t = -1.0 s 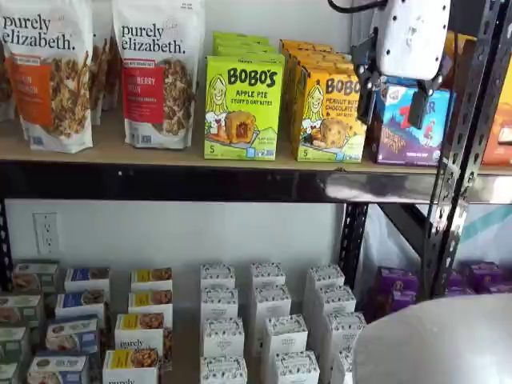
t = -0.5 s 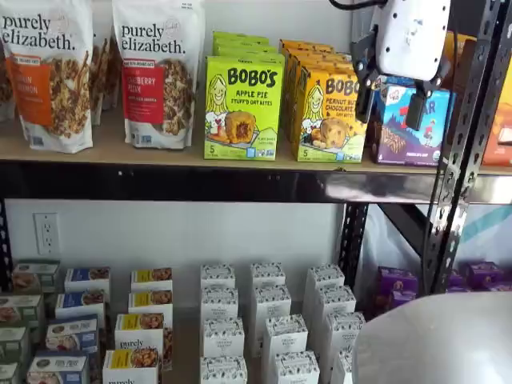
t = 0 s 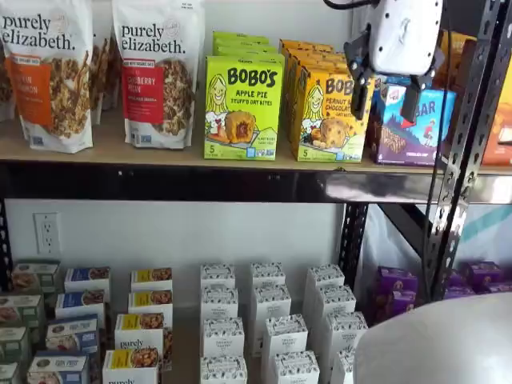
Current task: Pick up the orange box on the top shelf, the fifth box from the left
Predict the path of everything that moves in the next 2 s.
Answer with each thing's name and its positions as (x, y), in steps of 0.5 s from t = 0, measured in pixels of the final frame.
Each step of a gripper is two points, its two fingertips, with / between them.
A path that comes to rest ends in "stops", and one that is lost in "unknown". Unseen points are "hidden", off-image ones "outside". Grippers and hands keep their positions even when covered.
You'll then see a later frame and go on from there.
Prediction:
white gripper with black fingers: (357, 118)/(408, 121) (346, 109)/(397, 110) (336, 100)/(386, 99) (329, 89)/(377, 88) (326, 83)/(372, 84)

